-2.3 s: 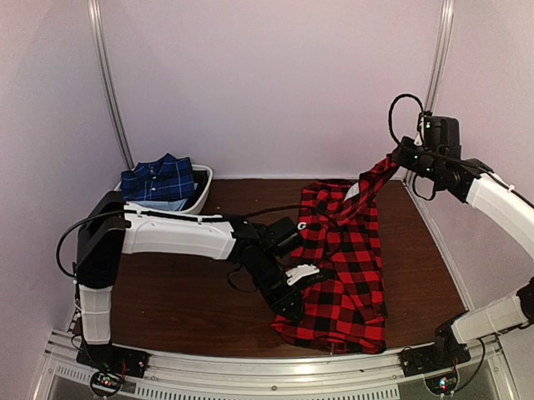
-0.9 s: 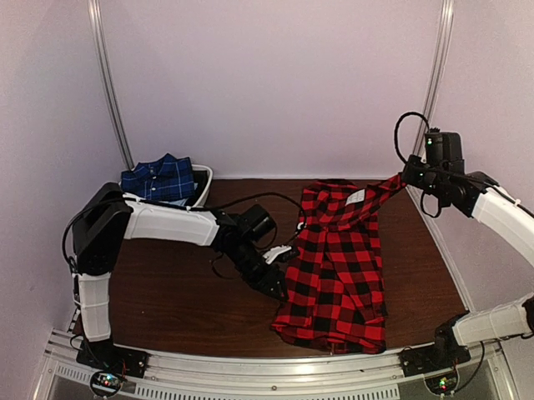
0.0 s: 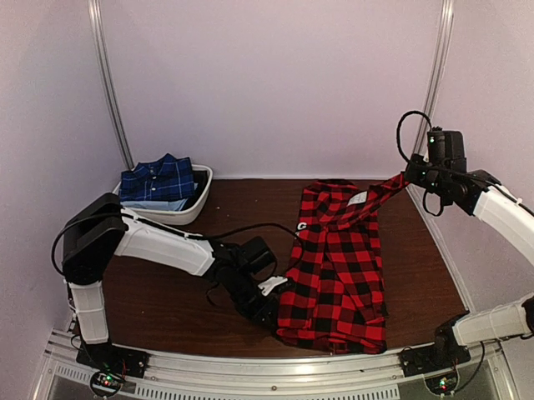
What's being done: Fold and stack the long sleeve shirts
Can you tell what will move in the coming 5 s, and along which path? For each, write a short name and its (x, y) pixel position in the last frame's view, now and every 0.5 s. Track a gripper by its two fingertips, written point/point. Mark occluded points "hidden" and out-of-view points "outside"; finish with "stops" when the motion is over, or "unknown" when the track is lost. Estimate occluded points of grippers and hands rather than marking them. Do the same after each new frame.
robot's left gripper: (276, 329)/(276, 329) (272, 315)/(280, 319) (299, 302)/(303, 304) (299, 326)/(305, 329) (300, 276)/(308, 279) (294, 207)/(302, 207) (303, 220)/(309, 220) (302, 221)/(309, 220) (302, 220)/(309, 219) (301, 219)/(309, 219) (302, 196)/(313, 196)
robot's right gripper: (415, 167)/(415, 167) (411, 174)/(412, 174) (402, 186)/(403, 186) (396, 186)/(397, 186) (383, 193)/(384, 193) (337, 229)/(337, 229) (315, 251)/(316, 251) (300, 271)/(310, 270) (291, 296)/(303, 291) (292, 294)/(308, 287) (300, 258)/(321, 251)

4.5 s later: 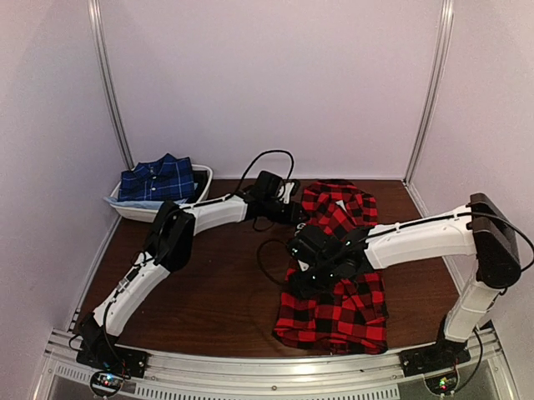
robot's left gripper: (301, 219)/(309, 219) (302, 194)/(312, 193) (276, 188)/(287, 186) (266, 194)/(277, 192) (272, 214)/(282, 214) (288, 235)/(299, 238) (293, 230)/(307, 234) (306, 221)/(309, 222) (316, 197)/(317, 198) (329, 174)/(330, 174) (329, 175)/(330, 176)
robot's right gripper: (291, 290)/(308, 283) (300, 260)/(320, 253) (288, 276)/(311, 268) (301, 263)/(304, 262) (311, 223)/(311, 223) (309, 207)/(309, 207) (308, 206)/(309, 206) (312, 208)/(313, 209) (341, 203)/(352, 212) (359, 215)/(374, 225) (354, 227)/(367, 235)

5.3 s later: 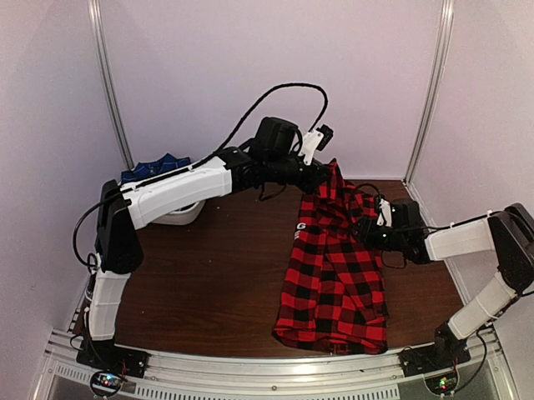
robot's left gripper: (329, 176)/(330, 176) (332, 181)/(333, 182) (328, 216)/(328, 216) (326, 272)/(326, 273) (303, 285)/(309, 297) (268, 247)/(280, 250) (270, 248)/(282, 251) (270, 252)/(282, 254) (272, 260)/(284, 262) (275, 262)/(287, 264) (274, 281)/(286, 284)
robot's right gripper: (347, 229)/(359, 234) (348, 223)/(354, 225) (353, 231)/(358, 234) (360, 223)/(375, 231) (344, 213)/(360, 218) (308, 204)/(326, 206) (307, 207)/(322, 205) (328, 203)/(328, 203) (336, 198)/(346, 199) (339, 200)/(356, 201) (337, 209)/(349, 208)

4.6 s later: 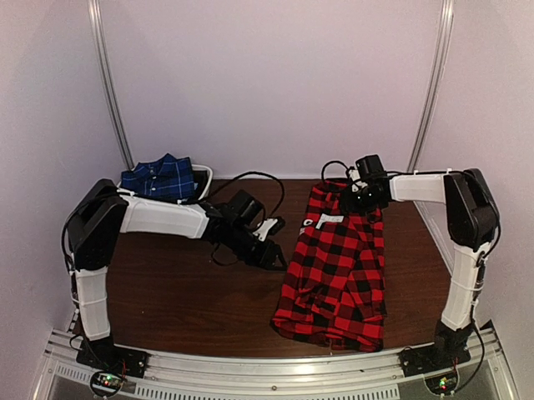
red and black plaid shirt: (335, 268) (336, 268) (337, 266) (337, 267) (338, 268) (337, 269) (337, 269) (337, 269) (337, 269) (337, 269) (321, 264)
robot's left gripper: (274, 266)/(285, 268) (276, 285)/(287, 288) (280, 300)/(282, 301) (282, 307)/(283, 307) (283, 317)/(283, 317) (270, 312)/(280, 316) (274, 241)/(287, 242) (290, 223)/(304, 225) (292, 223)/(304, 225) (302, 226)/(303, 226) (281, 227)/(281, 227)
robot's right gripper: (339, 207)/(353, 206) (339, 208)/(347, 208) (345, 204)/(346, 204) (346, 205)/(356, 206) (339, 222)/(346, 223) (338, 228)/(347, 228) (360, 213)/(374, 216) (373, 223)/(385, 227) (372, 221)/(383, 224) (367, 218)/(378, 221) (361, 219)/(374, 221)

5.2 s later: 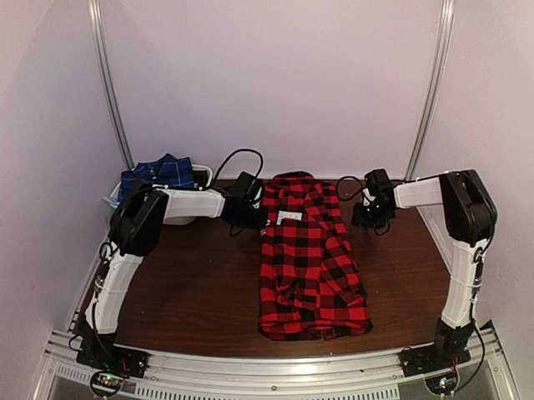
red and black plaid shirt: (307, 259) (291, 252) (291, 252) (291, 252) (291, 252) (290, 254) (290, 254) (285, 230) (285, 224) stops
robot's left gripper: (261, 222)/(261, 222) (238, 214)/(249, 215) (226, 252)/(238, 251) (237, 286)/(249, 284) (242, 297)/(252, 296) (249, 304)/(249, 304) (249, 299)/(249, 299) (251, 242)/(251, 242) (250, 235)/(252, 232) (235, 224)/(248, 211) (230, 256)/(246, 250)
robot's right gripper: (352, 222)/(365, 224) (344, 241)/(358, 242) (342, 268)/(356, 269) (340, 287)/(353, 288) (338, 290)/(347, 291) (340, 293)/(340, 293) (337, 279)/(337, 279) (321, 229)/(321, 229) (321, 219)/(328, 224) (315, 209)/(333, 212) (313, 236)/(328, 234)

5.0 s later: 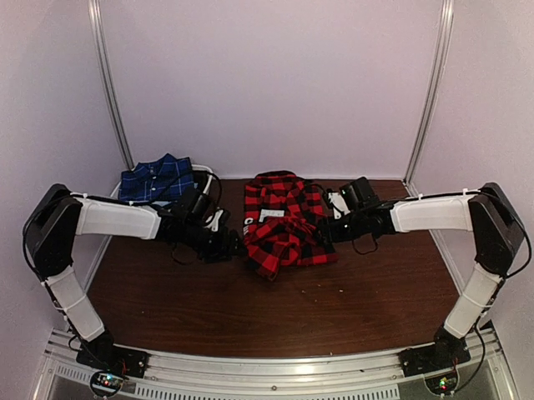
robot's left gripper: (231, 257)/(247, 252) (247, 246)/(250, 245) (254, 213)/(255, 213) (251, 214)/(264, 204) (244, 200)/(260, 188) (244, 212)/(251, 208) (262, 248)/(264, 247) (252, 261)/(260, 260) (272, 208)/(281, 207) (262, 204)/(273, 202) (231, 220)/(247, 216)
robot's right gripper: (313, 236)/(328, 234) (314, 234)/(320, 234) (317, 205)/(319, 205) (315, 199)/(332, 200) (307, 216)/(321, 214) (295, 215)/(304, 213) (296, 211)/(310, 209) (301, 199)/(318, 196) (309, 212)/(327, 209) (308, 211)/(325, 208) (307, 205)/(323, 205)

